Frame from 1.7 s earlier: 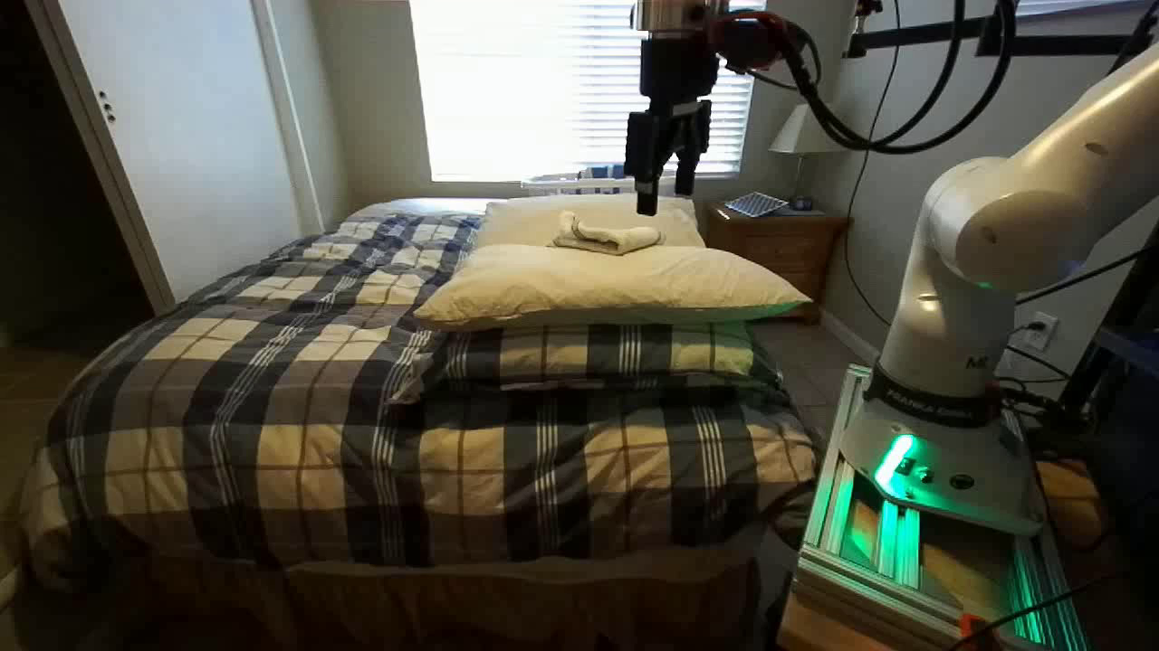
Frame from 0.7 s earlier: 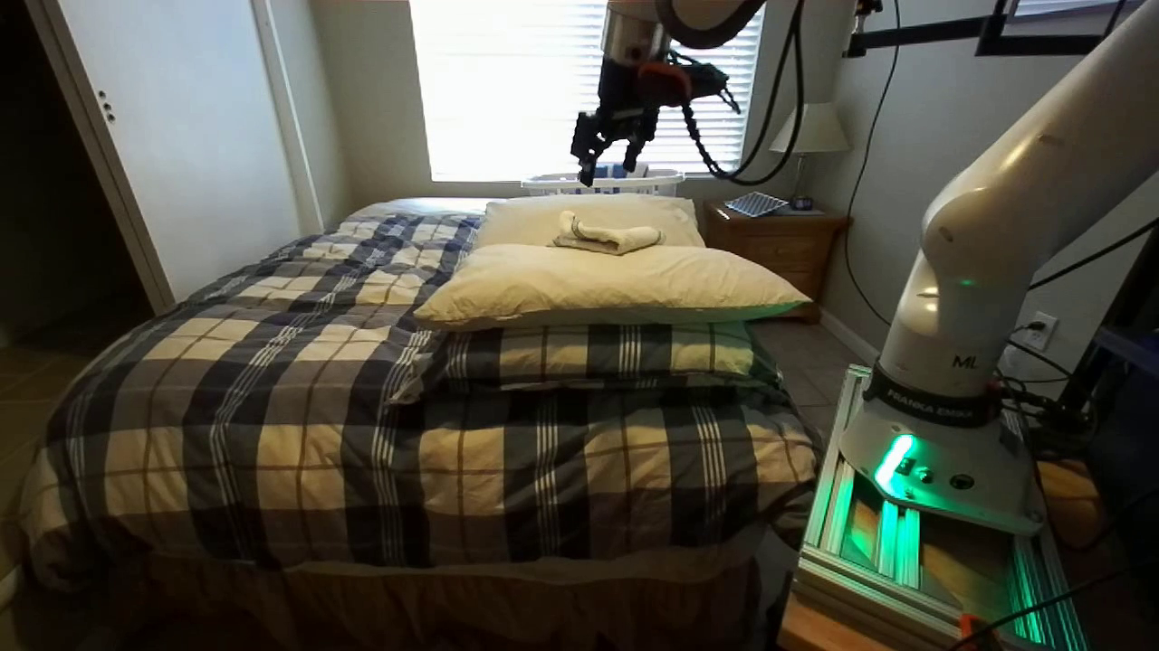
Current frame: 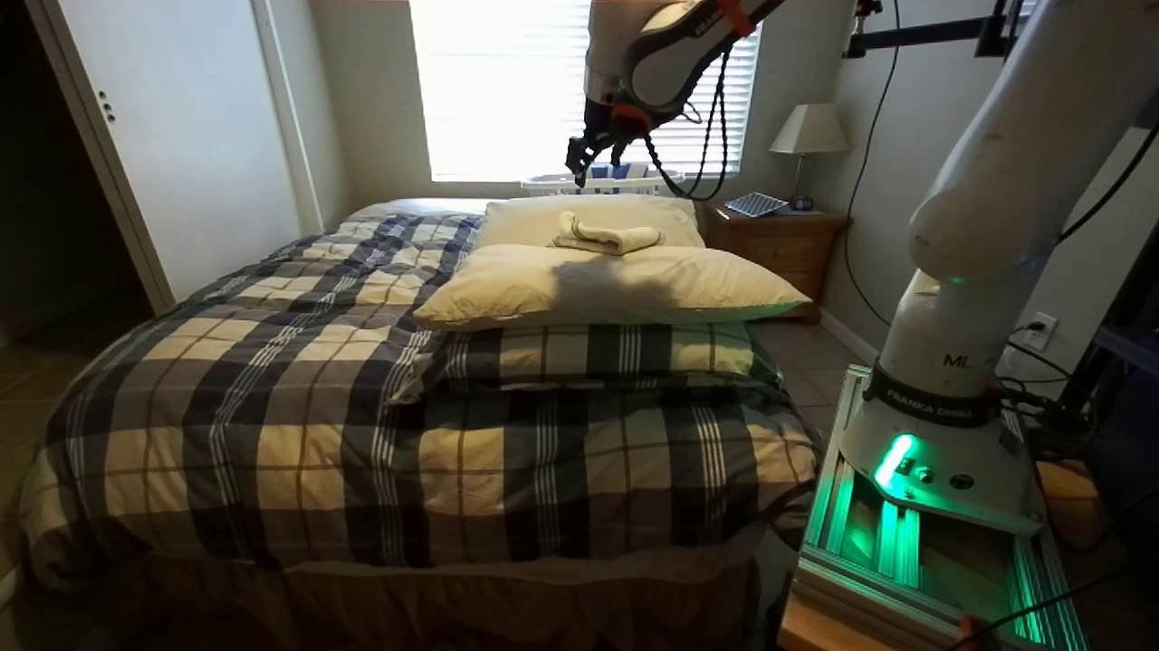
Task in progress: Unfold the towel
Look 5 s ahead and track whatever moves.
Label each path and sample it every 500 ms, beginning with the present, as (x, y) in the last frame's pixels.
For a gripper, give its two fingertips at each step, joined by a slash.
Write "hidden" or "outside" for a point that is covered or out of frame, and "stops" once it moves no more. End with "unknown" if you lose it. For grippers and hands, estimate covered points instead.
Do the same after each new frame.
gripper: (613, 164)/(581, 183) (610, 168)/(577, 186) (609, 168)/(576, 184) (593, 188)/(560, 199) (584, 199)/(551, 209) (580, 209)/(548, 219) (577, 217)/(555, 225) (573, 219)/(569, 221) (591, 205)/(589, 206) (624, 199)/(622, 200) (650, 211)/(648, 212)

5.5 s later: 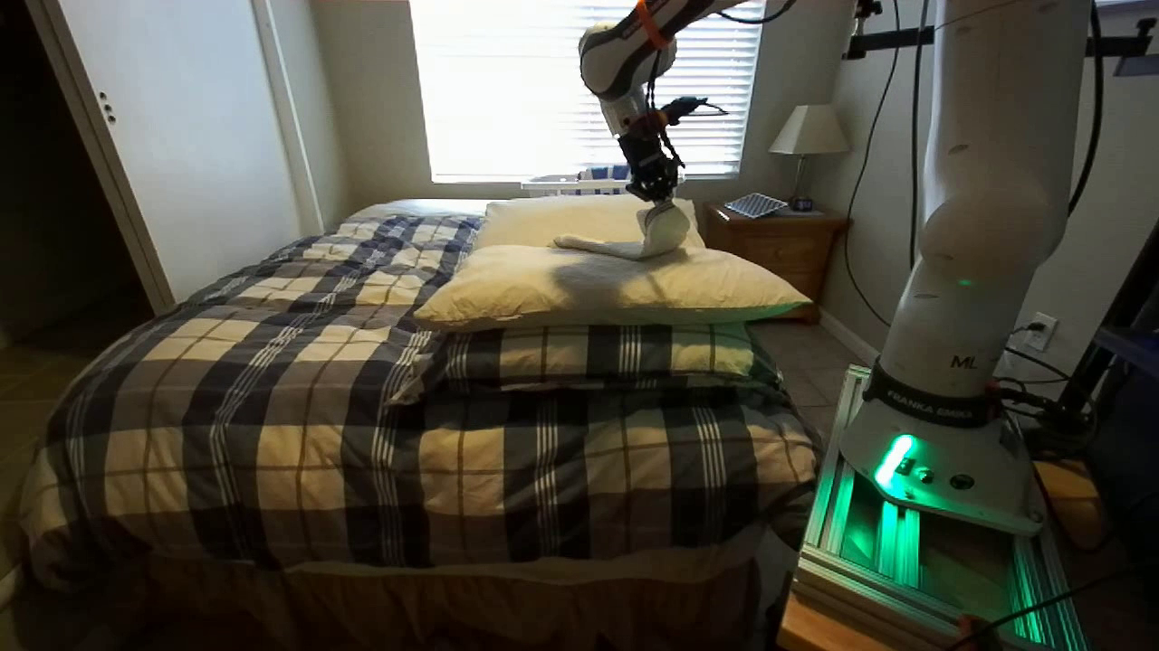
white towel: (637, 235) (641, 234) (645, 233) (652, 245) (659, 255) stops
gripper: (671, 212)/(669, 213) (698, 203)/(696, 204) (713, 212)/(711, 213) (721, 205)/(719, 208) (736, 187)/(723, 201) (715, 193)/(692, 213) (692, 223)/(666, 234) (680, 219)/(659, 228) (679, 232)/(663, 240) (671, 239)/(660, 244) (664, 239)/(662, 240)

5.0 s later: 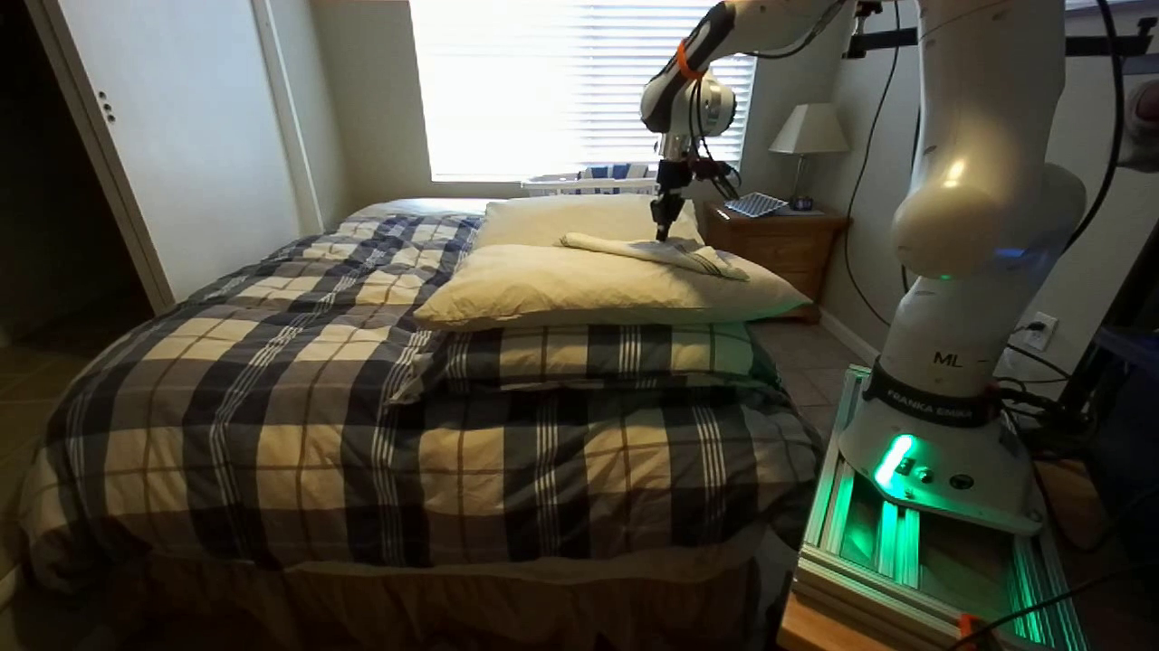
gripper: (664, 239)/(662, 240) (658, 237)/(658, 237) (643, 212)/(643, 212) (622, 214)/(622, 214) (602, 222)/(602, 222) (599, 226)/(598, 226) (599, 228)/(599, 228) (593, 238)/(593, 238) (594, 246)/(594, 246) stops

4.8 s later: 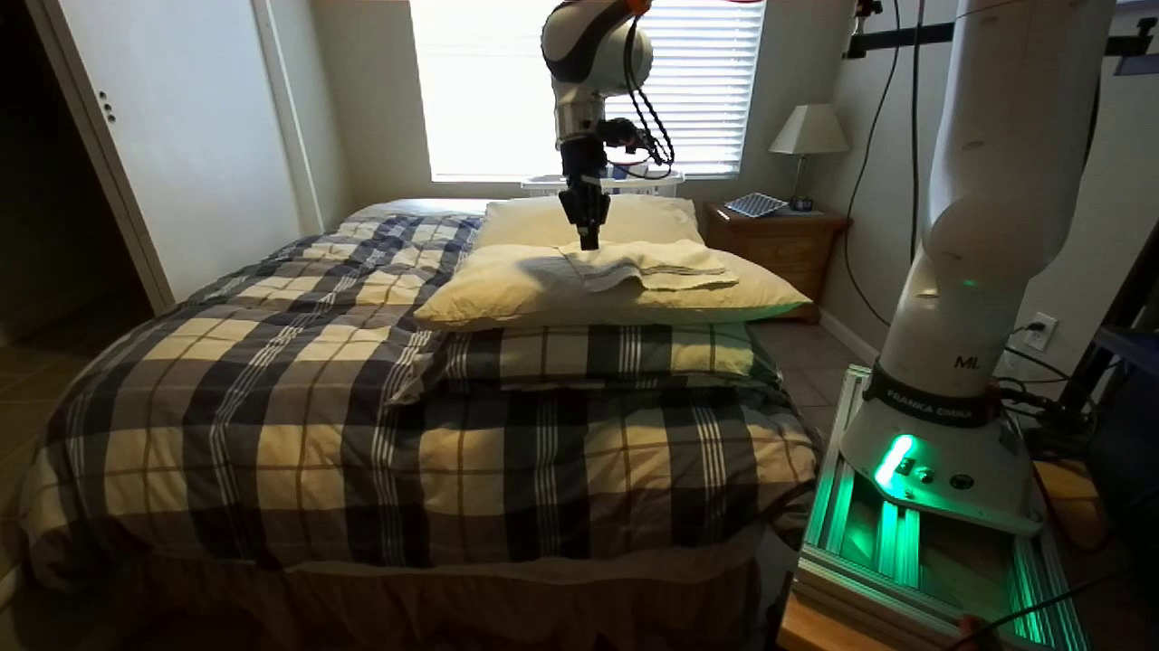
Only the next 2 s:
gripper: (595, 249)/(590, 249) (601, 237)/(583, 237) (612, 197)/(587, 204) (632, 148)/(605, 163) (661, 130)/(633, 148)

